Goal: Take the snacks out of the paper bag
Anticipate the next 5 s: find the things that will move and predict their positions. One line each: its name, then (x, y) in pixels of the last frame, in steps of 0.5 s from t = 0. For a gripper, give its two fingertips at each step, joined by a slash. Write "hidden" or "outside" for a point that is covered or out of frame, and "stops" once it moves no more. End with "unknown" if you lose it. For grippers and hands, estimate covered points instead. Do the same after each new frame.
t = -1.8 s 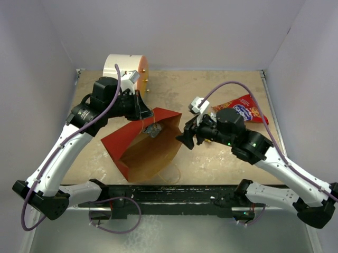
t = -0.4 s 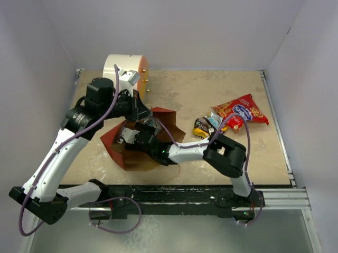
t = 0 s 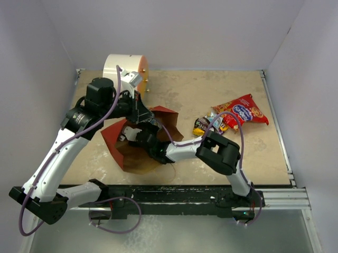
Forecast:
small silver-blue snack packet: (153, 123) (157, 123) (157, 124) hidden hidden hidden (140, 142) (139, 147) (139, 150) hidden hidden
robot's left gripper: (154, 115)/(154, 115) (157, 117)/(157, 117) (156, 116)/(156, 116) (153, 112)/(153, 112) (152, 111)/(152, 111) (151, 109)/(151, 109) (155, 108)/(155, 108) (154, 112)/(154, 112) (153, 116)/(153, 116) (158, 118)/(158, 118) (160, 120)/(160, 120)
robot's right gripper: (142, 134)/(148, 123) (146, 129)/(152, 119) (150, 123)/(150, 123) (151, 130)/(151, 130) (147, 143)/(147, 143) (152, 143)/(152, 143) (166, 134)/(166, 134) (155, 151)/(154, 143) (139, 157)/(143, 141) (132, 153)/(140, 137) (130, 148)/(136, 138)

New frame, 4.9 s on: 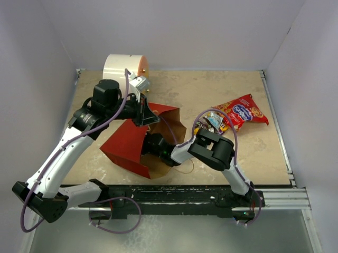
red paper bag: (144, 141) (149, 137) (153, 134) (148, 136) (141, 136) (137, 136) (136, 136) (138, 135) (139, 134) (142, 136) (154, 138)
small silver-blue snack packet: hidden hidden hidden (144, 149) (137, 149) (130, 148) hidden hidden (140, 141) (152, 140) (176, 127)
robot's left gripper: (160, 119)/(160, 119) (151, 119)/(151, 119) (147, 118)/(147, 118) (145, 117)/(145, 117) (157, 124)/(157, 124) (161, 126)/(161, 126) (156, 129)/(156, 129) (151, 129)/(151, 129) (147, 122)/(147, 122) (147, 115)/(147, 115) (151, 105)/(151, 105)
robot's right gripper: (130, 148)/(137, 138) (136, 144)/(137, 143) (143, 143)/(143, 143) (148, 144)/(149, 144) (139, 155)/(147, 141) (126, 152)/(135, 137) (128, 143)/(130, 139) (132, 140)/(132, 140) (143, 147)/(143, 147) (155, 145)/(155, 145) (182, 138)/(182, 138)

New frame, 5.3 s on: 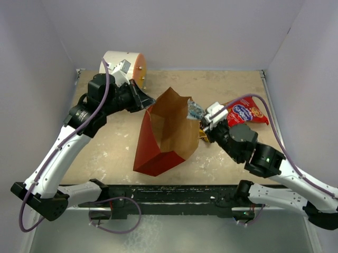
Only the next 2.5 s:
red paper bag: (166, 133) (155, 131) (147, 131) stops
small silver-blue snack packet: (195, 111) (206, 101) (213, 109) (215, 114) (226, 128) (242, 140)
robot's left gripper: (155, 100)/(155, 100) (136, 114)/(136, 114) (126, 118)/(129, 117) (113, 111)/(133, 109) (107, 104)/(128, 102) (108, 97)/(129, 96)
robot's right gripper: (201, 118)/(201, 118) (209, 98)/(209, 98) (216, 118)/(216, 118) (221, 118)/(221, 118) (220, 121)/(229, 122) (201, 90)/(218, 88)

